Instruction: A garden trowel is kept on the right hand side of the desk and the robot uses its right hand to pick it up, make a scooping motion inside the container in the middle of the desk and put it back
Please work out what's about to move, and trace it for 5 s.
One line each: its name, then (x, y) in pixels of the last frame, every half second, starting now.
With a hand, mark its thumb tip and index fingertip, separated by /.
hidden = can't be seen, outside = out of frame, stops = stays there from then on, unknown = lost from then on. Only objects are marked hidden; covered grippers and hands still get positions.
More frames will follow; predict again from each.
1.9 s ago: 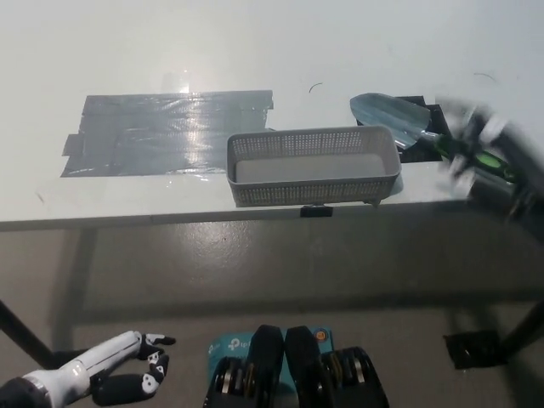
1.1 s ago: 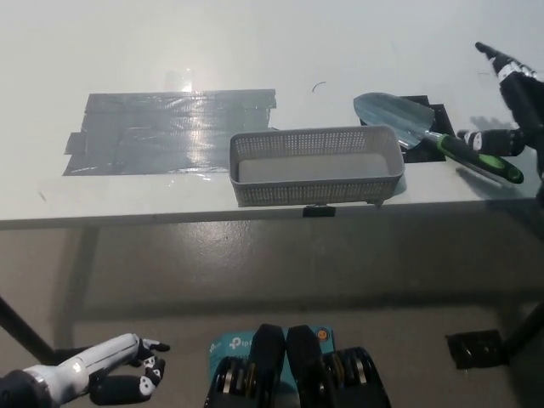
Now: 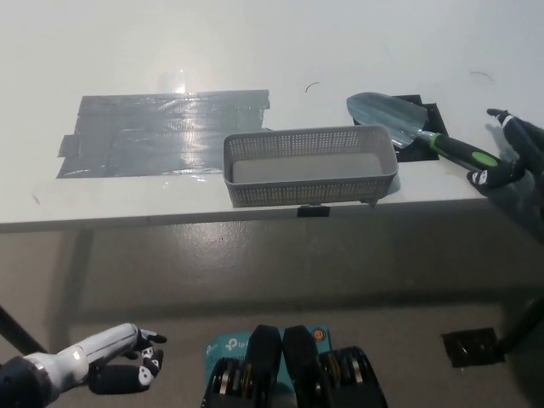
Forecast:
garden trowel with green-black handle: (429, 137) (429, 137) (425, 135) (431, 131) (441, 126) (449, 125) (453, 131) (450, 90) (453, 53) (425, 102) (426, 140)
left robot hand: (160, 350)/(167, 340) (160, 343)/(167, 331) (165, 343)/(172, 331) (166, 333)/(172, 320) (166, 329)/(172, 315) (165, 333)/(171, 319) (164, 336)/(170, 322) (163, 341)/(169, 327) (162, 351)/(168, 337) (160, 354)/(167, 341) (159, 354)/(166, 341)
right robot hand: (468, 176)/(487, 111) (462, 171)/(465, 126) (468, 166)/(457, 134) (469, 167)/(460, 132) (477, 168)/(470, 128) (490, 168)/(489, 130) (505, 168)/(505, 135) (506, 127)/(507, 90) (517, 90)/(518, 51) (499, 125)/(488, 86) (513, 153)/(490, 113)

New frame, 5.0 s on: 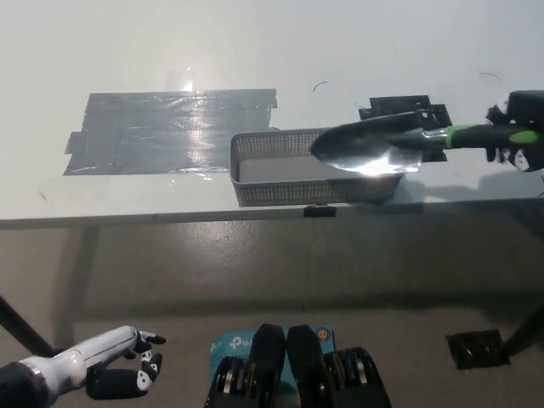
garden trowel with green-black handle: (426, 140) (426, 123) (430, 110) (454, 101) (460, 98) (437, 102) (445, 118) (442, 145) (422, 138) (345, 128) (320, 170)
left robot hand: (159, 354)/(166, 341) (160, 355)/(166, 342) (158, 354)/(165, 340) (156, 351)/(162, 337) (159, 347)/(165, 332) (158, 338)/(164, 325) (159, 331)/(165, 316) (160, 328)/(166, 313) (167, 323)/(173, 307) (178, 322)/(185, 306) (184, 323)/(191, 308)
right robot hand: (513, 153)/(490, 113) (513, 133)/(489, 96) (517, 112)/(491, 78) (537, 99)/(517, 67) (527, 101)/(511, 72) (508, 104)/(489, 74) (520, 119)/(500, 87) (519, 152)/(497, 122) (492, 138)/(466, 110) (415, 119)/(384, 88) (384, 186)/(366, 154)

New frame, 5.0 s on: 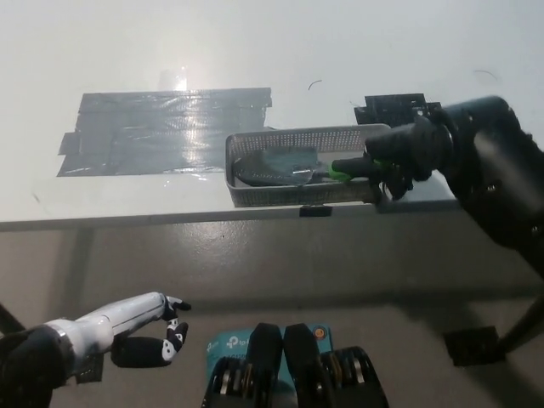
garden trowel with green-black handle: (320, 170) (329, 163) (350, 87) (383, 51) (446, 71) (448, 124) (441, 137) (447, 145) stops
left robot hand: (184, 323)/(191, 308) (186, 329)/(193, 313) (184, 335)/(190, 320) (175, 347)/(181, 334) (169, 356)/(176, 342) (167, 354)/(174, 339) (164, 352)/(171, 338) (162, 354)/(169, 340) (162, 360)/(169, 347) (164, 363)/(171, 349) (167, 363)/(174, 349)
right robot hand: (384, 186)/(366, 154) (394, 180)/(381, 147) (414, 122)/(414, 88) (444, 94)/(447, 57) (497, 115)/(506, 81) (500, 158)/(503, 124) (494, 170)/(491, 132) (498, 182)/(479, 127) (511, 162)/(486, 97) (518, 186)/(500, 123) (466, 310)/(455, 261)

